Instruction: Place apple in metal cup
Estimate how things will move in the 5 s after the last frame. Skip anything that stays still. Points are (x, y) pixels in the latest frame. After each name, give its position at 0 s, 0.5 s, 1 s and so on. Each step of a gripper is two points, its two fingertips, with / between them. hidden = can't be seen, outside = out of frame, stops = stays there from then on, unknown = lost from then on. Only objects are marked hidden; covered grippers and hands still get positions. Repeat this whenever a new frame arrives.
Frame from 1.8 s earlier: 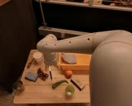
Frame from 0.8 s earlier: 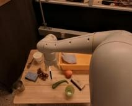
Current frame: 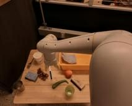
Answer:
robot's right gripper: (46, 70)/(59, 68) (46, 70)/(59, 68) (46, 69)/(59, 68) (54, 65)/(67, 65) (60, 65)/(73, 66) (60, 67)/(73, 67) (65, 72)/(77, 72) (65, 71)/(77, 71) (65, 72)/(76, 72) (63, 72)/(75, 71) (63, 73)/(73, 72)

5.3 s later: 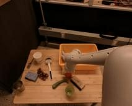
red apple: (68, 74) (68, 74) (68, 75) (67, 75) (62, 72) (51, 67) (49, 66) (38, 70) (26, 74) (15, 75) (13, 77)
robot's right gripper: (62, 73)/(72, 72) (61, 73)/(72, 73) (61, 74)/(72, 73) (65, 74)/(69, 74) (64, 71)/(65, 71) (52, 66)/(53, 66) (49, 66)/(50, 66) (42, 68)/(43, 67) (21, 76)/(22, 75) (8, 77)/(9, 76) (14, 77)/(14, 76)

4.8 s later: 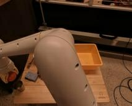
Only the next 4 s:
red apple: (12, 76) (16, 77) (16, 79) (16, 81) (16, 83) (16, 83) (17, 83) (17, 83) (17, 85)
robot's right gripper: (11, 77)/(12, 76) (15, 78)/(16, 77) (15, 79)/(16, 79) (15, 81)/(16, 80) (15, 83)/(16, 82) (14, 86)/(18, 81) (9, 90)/(21, 77) stops

